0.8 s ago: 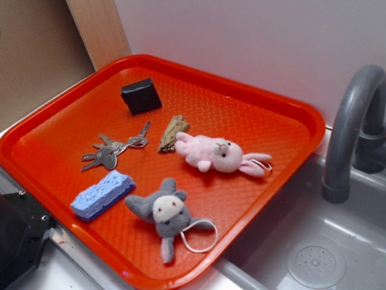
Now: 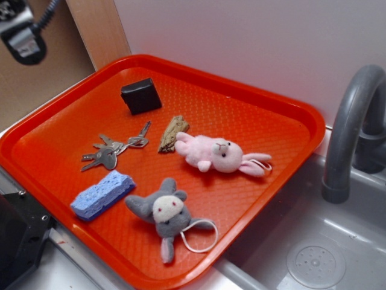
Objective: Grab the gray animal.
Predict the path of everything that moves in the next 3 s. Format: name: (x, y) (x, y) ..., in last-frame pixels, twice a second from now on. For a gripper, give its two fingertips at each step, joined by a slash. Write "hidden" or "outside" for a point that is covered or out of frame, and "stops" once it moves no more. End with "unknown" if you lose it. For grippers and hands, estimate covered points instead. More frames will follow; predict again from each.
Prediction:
gray plush animal: (168, 214) (168, 214) (168, 214) (168, 213) (171, 211) (157, 182) (129, 132)
robot's right gripper: (28, 13)/(37, 40) (106, 38)/(82, 78) (156, 123)/(117, 166) (176, 169)/(143, 213) (181, 201)/(157, 235) (156, 194)/(137, 226) (126, 121)/(127, 151)

